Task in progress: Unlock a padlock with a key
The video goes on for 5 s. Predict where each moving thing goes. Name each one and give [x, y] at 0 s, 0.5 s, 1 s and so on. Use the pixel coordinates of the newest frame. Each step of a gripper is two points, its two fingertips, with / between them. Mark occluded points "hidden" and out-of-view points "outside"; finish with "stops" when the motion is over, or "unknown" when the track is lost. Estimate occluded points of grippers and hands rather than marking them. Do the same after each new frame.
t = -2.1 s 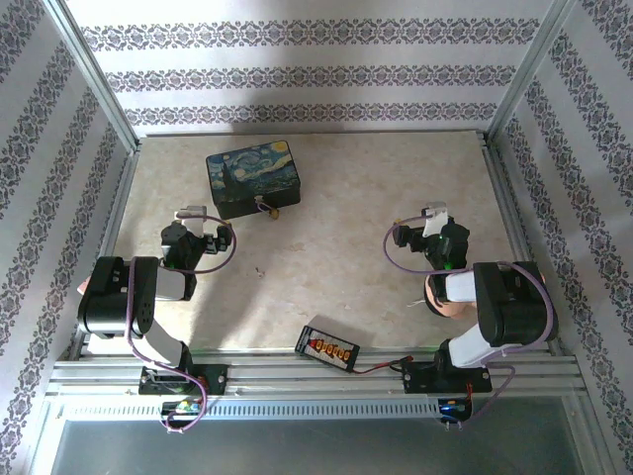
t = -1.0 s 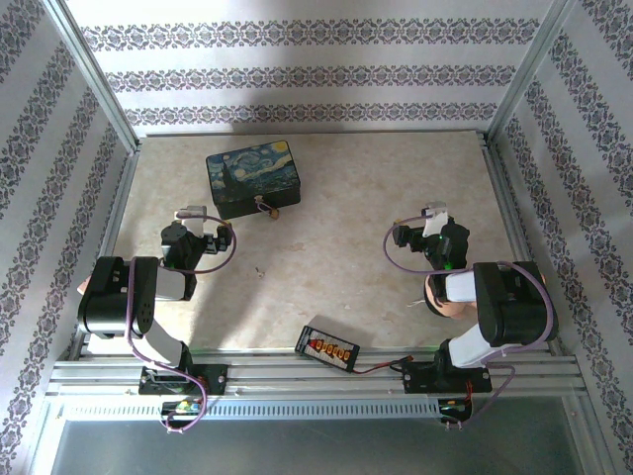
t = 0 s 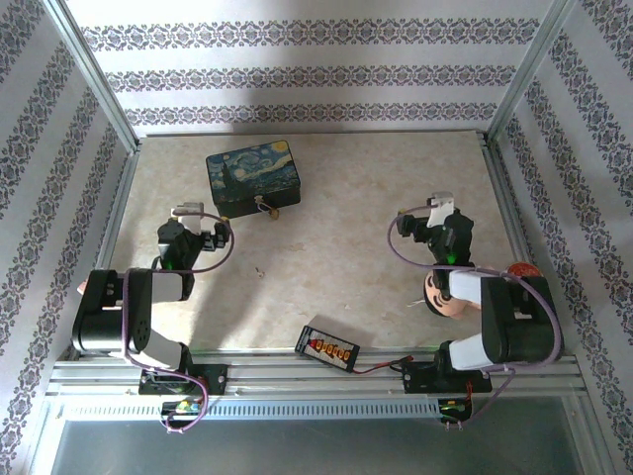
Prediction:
robot's left gripper: [190, 214]/[223, 216] [176, 204]/[209, 197] [210, 237]/[241, 227] [232, 272]/[258, 262] [207, 277]/[238, 261] [179, 282]/[208, 259] [180, 284]/[208, 261] [179, 285]/[206, 261] [180, 288]/[206, 264] [181, 292]/[208, 268] [182, 293]/[208, 269]
robot's right gripper: [406, 208]/[440, 206] [390, 203]/[426, 201] [339, 230]/[375, 223] [336, 244]/[372, 240] [302, 246]/[338, 241] [267, 263]/[295, 252] [254, 269]/[276, 258] [248, 271]/[269, 262] [248, 274]/[264, 265] [249, 274]/[264, 267] [253, 274]/[265, 268]

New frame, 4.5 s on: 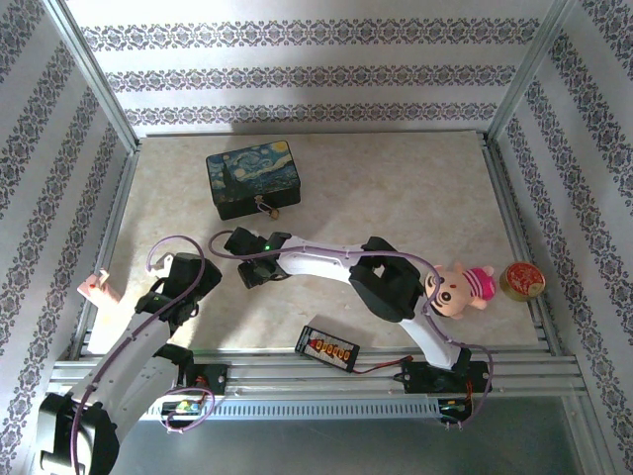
robot's left gripper: [181, 292]/[208, 268] [182, 293]/[208, 269] [182, 293]/[208, 269] [182, 293]/[209, 269] [185, 291]/[211, 267] [187, 290]/[213, 266] [190, 290]/[215, 267] [202, 282]/[227, 264] [233, 264]/[251, 255] [247, 244]/[262, 244] [278, 238]/[289, 249]
robot's right gripper: [249, 274]/[264, 267] [254, 274]/[265, 268] [268, 271]/[276, 267] [281, 264]/[289, 261] [276, 262]/[285, 260] [275, 264]/[284, 262] [278, 260]/[278, 260] [280, 258]/[280, 258] [289, 252]/[289, 252] [287, 232]/[287, 232] [294, 228]/[294, 228]

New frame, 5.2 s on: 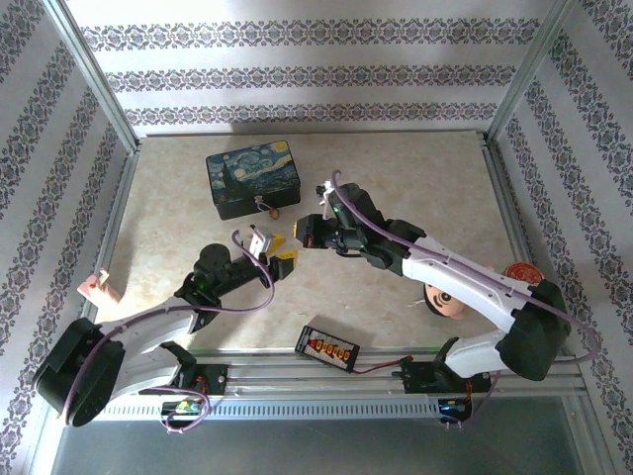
small silver key: hidden hidden hidden hidden [303, 266] [302, 271] [302, 270] [302, 268] [304, 260] [314, 248] [310, 248]
robot's left gripper: [286, 239]/[298, 251] [298, 226]/[306, 236] [304, 231]/[304, 231] [301, 245]/[301, 245] [305, 264]/[305, 264] [306, 271]/[306, 271] [306, 271]/[306, 271] [306, 271]/[306, 271] [298, 260]/[301, 279] [284, 248]/[292, 273] [290, 245]/[299, 268]
robot's right gripper: [295, 226]/[295, 226] [297, 228]/[297, 228] [298, 228]/[298, 228] [302, 224]/[309, 224] [302, 253]/[310, 246] [298, 262]/[303, 256] [297, 262]/[301, 257] [297, 262]/[298, 261] [306, 255]/[306, 255] [323, 241]/[323, 241] [321, 240]/[321, 240]

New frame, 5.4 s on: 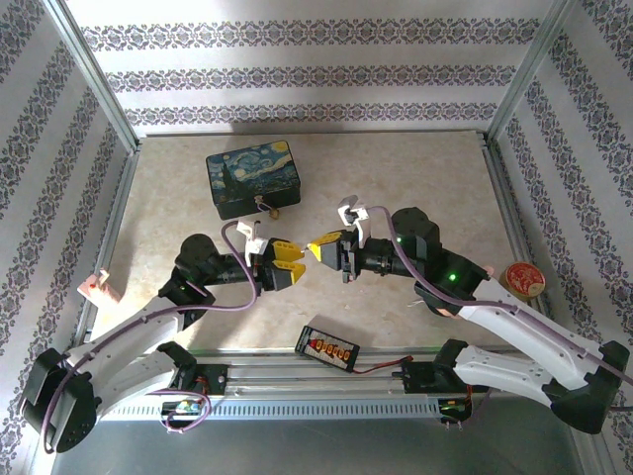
small silver key: [306, 248] [304, 246] [303, 244] [301, 246] [299, 249] [301, 248] [293, 236] [289, 227] [299, 227] [310, 228] [307, 226]
robot's left gripper: [304, 254]/[305, 267] [305, 256]/[305, 261] [304, 243]/[306, 257] [300, 242]/[304, 260] [296, 239]/[298, 255] [299, 250]/[299, 252] [295, 245]/[295, 245] [285, 223]/[285, 223] [294, 231]/[294, 231] [304, 224]/[304, 224] [304, 223]/[304, 223]
robot's right gripper: [312, 243]/[312, 243] [308, 242]/[308, 242] [306, 242]/[306, 242] [306, 242]/[306, 242] [305, 244]/[305, 244] [304, 244]/[304, 244] [303, 245]/[309, 239] [322, 222]/[335, 219] [326, 214]/[341, 217] [315, 220]/[323, 223] [303, 221]/[314, 225]

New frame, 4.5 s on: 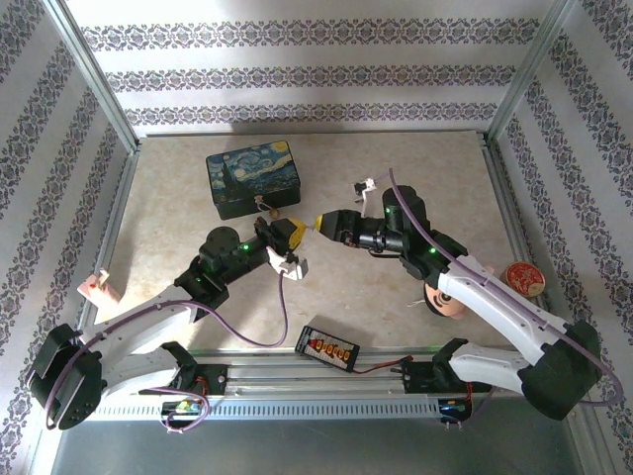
small silver key: [310, 228] [307, 226] [305, 225] [304, 225] [304, 224] [307, 222] [312, 219] [314, 215] [314, 211] stops
robot's left gripper: [304, 224]/[304, 224] [304, 223]/[304, 223] [299, 219]/[299, 219] [300, 221]/[300, 221] [300, 221]/[300, 221] [297, 214]/[303, 229] [273, 191]/[294, 217] [294, 210]/[304, 210] [302, 213]/[308, 212] [309, 206]/[310, 206] [309, 204]/[309, 204]
robot's right gripper: [315, 220]/[323, 223] [303, 221]/[314, 225] [293, 216]/[301, 220] [302, 220]/[306, 222] [307, 219]/[309, 220] [313, 219]/[313, 219] [320, 214]/[320, 214] [322, 215]/[322, 215] [319, 208]/[319, 208] stops

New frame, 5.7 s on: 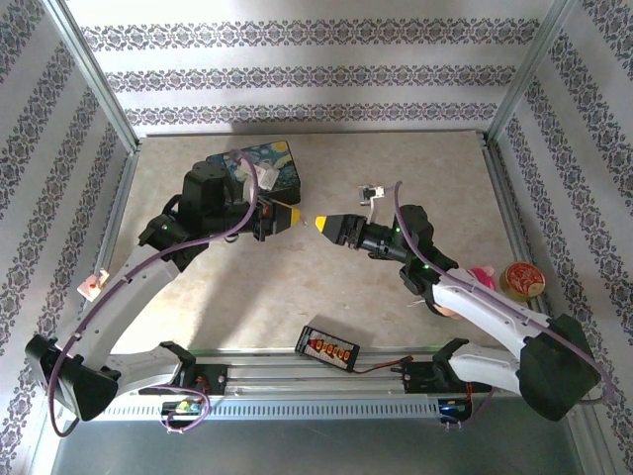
small silver key: [304, 220] [302, 236] [302, 234] [302, 233] [303, 231] [312, 221] [325, 217] [334, 229] [331, 240] stops
robot's left gripper: [298, 212]/[298, 212] [298, 231]/[298, 231] [300, 228]/[300, 228] [301, 226]/[301, 226] [300, 226]/[300, 226] [298, 219]/[298, 219] [263, 204]/[281, 205] [248, 231]/[272, 216] [251, 230]/[278, 215] [258, 204]/[283, 192] [255, 210]/[275, 202]
robot's right gripper: [317, 217]/[325, 217] [306, 236]/[309, 229] [301, 238]/[303, 233] [302, 235]/[302, 234] [304, 236]/[304, 236] [312, 236]/[312, 236] [335, 215]/[335, 215] [336, 232]/[336, 232] [331, 246]/[331, 246] stops

